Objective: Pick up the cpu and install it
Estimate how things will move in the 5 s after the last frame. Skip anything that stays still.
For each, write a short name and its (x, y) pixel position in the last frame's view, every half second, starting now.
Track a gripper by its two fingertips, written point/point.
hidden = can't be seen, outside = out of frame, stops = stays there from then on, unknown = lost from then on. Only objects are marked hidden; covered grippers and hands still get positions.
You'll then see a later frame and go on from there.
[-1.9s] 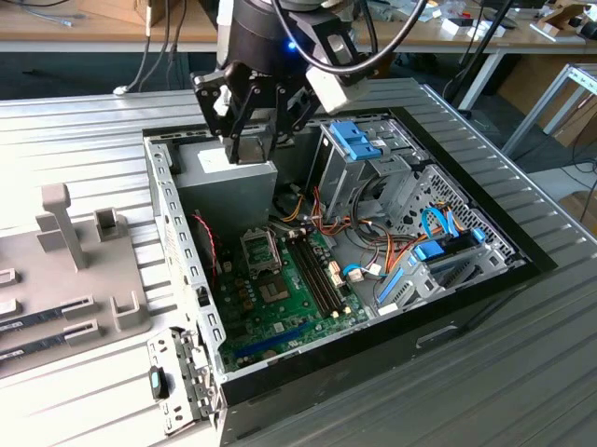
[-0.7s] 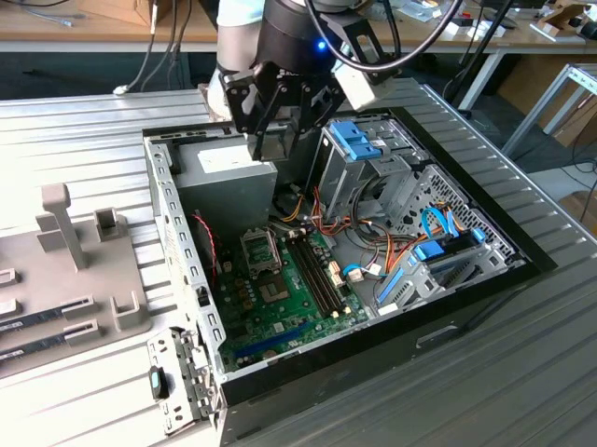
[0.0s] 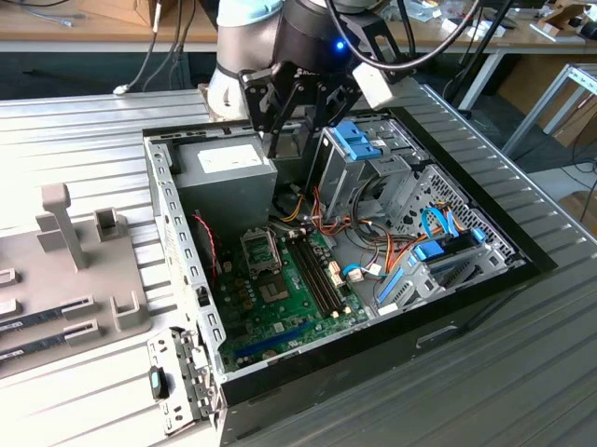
square silver CPU chip: (287, 145) (297, 145) (305, 144) (312, 142) (319, 142) (327, 141) (336, 140) (344, 139) (348, 141) (351, 145) (354, 148)
gripper: (297, 150)/(268, 152) (307, 149)/(279, 151) (315, 148)/(288, 150) (322, 147)/(295, 149) (329, 146)/(302, 148) (338, 145)/(312, 147) (346, 144)/(321, 145) (354, 143)/(329, 144) (361, 142)/(337, 144) (364, 147)/(339, 148) (365, 152)/(341, 154)

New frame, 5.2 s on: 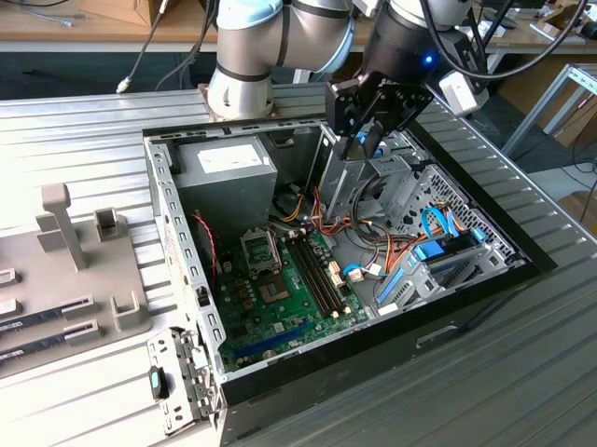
square silver CPU chip: (355, 149) (355, 149) (355, 150) (356, 151) (356, 152) (357, 154) (358, 155) (358, 156) (359, 158) (360, 160) (362, 163)
gripper: (365, 152)/(341, 154) (365, 153)/(341, 155) (365, 153)/(340, 155) (365, 154)/(340, 156) (365, 155)/(341, 158) (366, 157)/(341, 159) (367, 158)/(342, 161) (368, 160)/(343, 162) (369, 161)/(344, 164) stops

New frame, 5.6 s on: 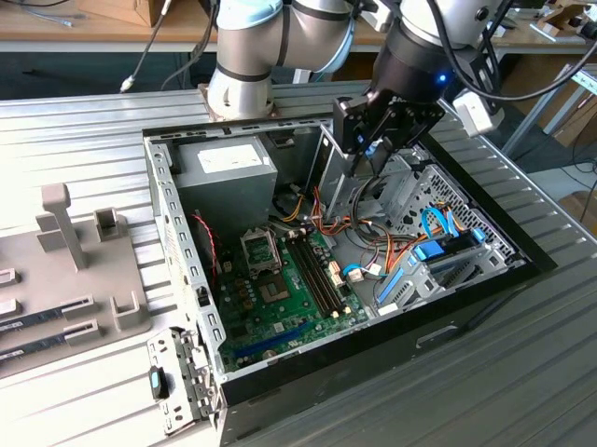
square silver CPU chip: (364, 166) (364, 168) (365, 169) (366, 171) (368, 173) (368, 175) (370, 178) (372, 182) (374, 187) (376, 191) (378, 193)
gripper: (373, 168)/(348, 171) (374, 170)/(349, 173) (375, 171)/(350, 174) (376, 173)/(351, 176) (377, 175)/(352, 178) (378, 176)/(353, 179) (379, 178)/(354, 181) (380, 180)/(355, 183) (382, 183)/(356, 187) (386, 191)/(361, 195) (387, 193)/(362, 196)

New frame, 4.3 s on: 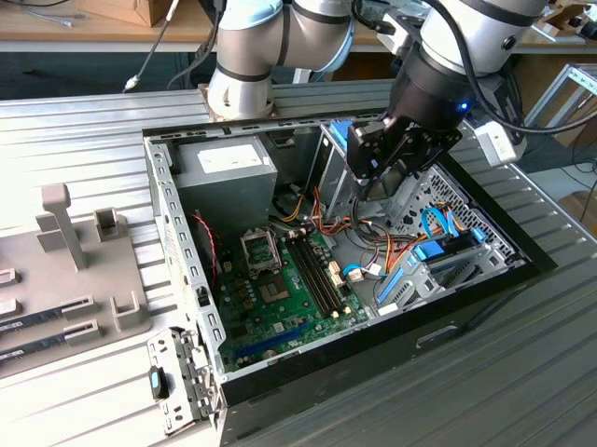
square silver CPU chip: (376, 190) (377, 192) (378, 194) (377, 196) (375, 197) (373, 198) (370, 200) (369, 201) (368, 202) stops
gripper: (386, 190)/(360, 194) (387, 192)/(361, 196) (388, 194)/(363, 198) (388, 197)/(362, 200) (385, 198)/(359, 202) (383, 199)/(357, 203) (380, 200)/(355, 204) (379, 202)/(353, 206) (378, 203)/(352, 207) stops

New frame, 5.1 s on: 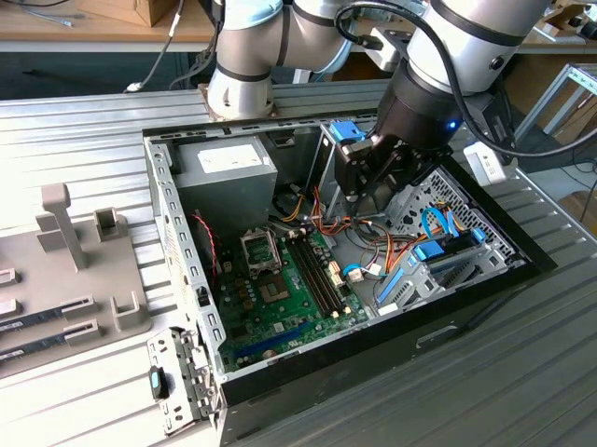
square silver CPU chip: (366, 206) (364, 207) (364, 208) (363, 209) (361, 209) (359, 210) (358, 211) (356, 212) (354, 212) stops
gripper: (376, 205)/(350, 209) (375, 206)/(348, 211) (374, 207)/(347, 212) (373, 208)/(346, 212) (371, 209)/(345, 214) (370, 210)/(344, 215) (368, 211)/(342, 215) (367, 212)/(340, 216) (365, 213)/(339, 217) stops

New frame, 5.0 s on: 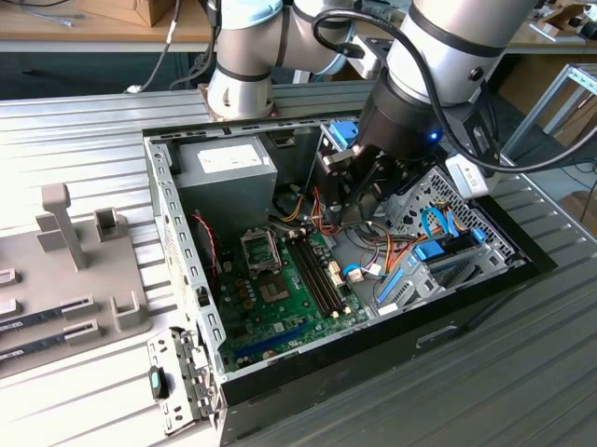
square silver CPU chip: (351, 214) (349, 215) (347, 215) (345, 216) (344, 217) (343, 218) (341, 219) (339, 220) (337, 221) stops
gripper: (362, 214)/(335, 218) (360, 215)/(332, 219) (358, 215)/(331, 220) (357, 216)/(329, 220) (355, 217)/(328, 221) (354, 218)/(327, 222) (353, 219)/(325, 224) (350, 220)/(322, 225) stops

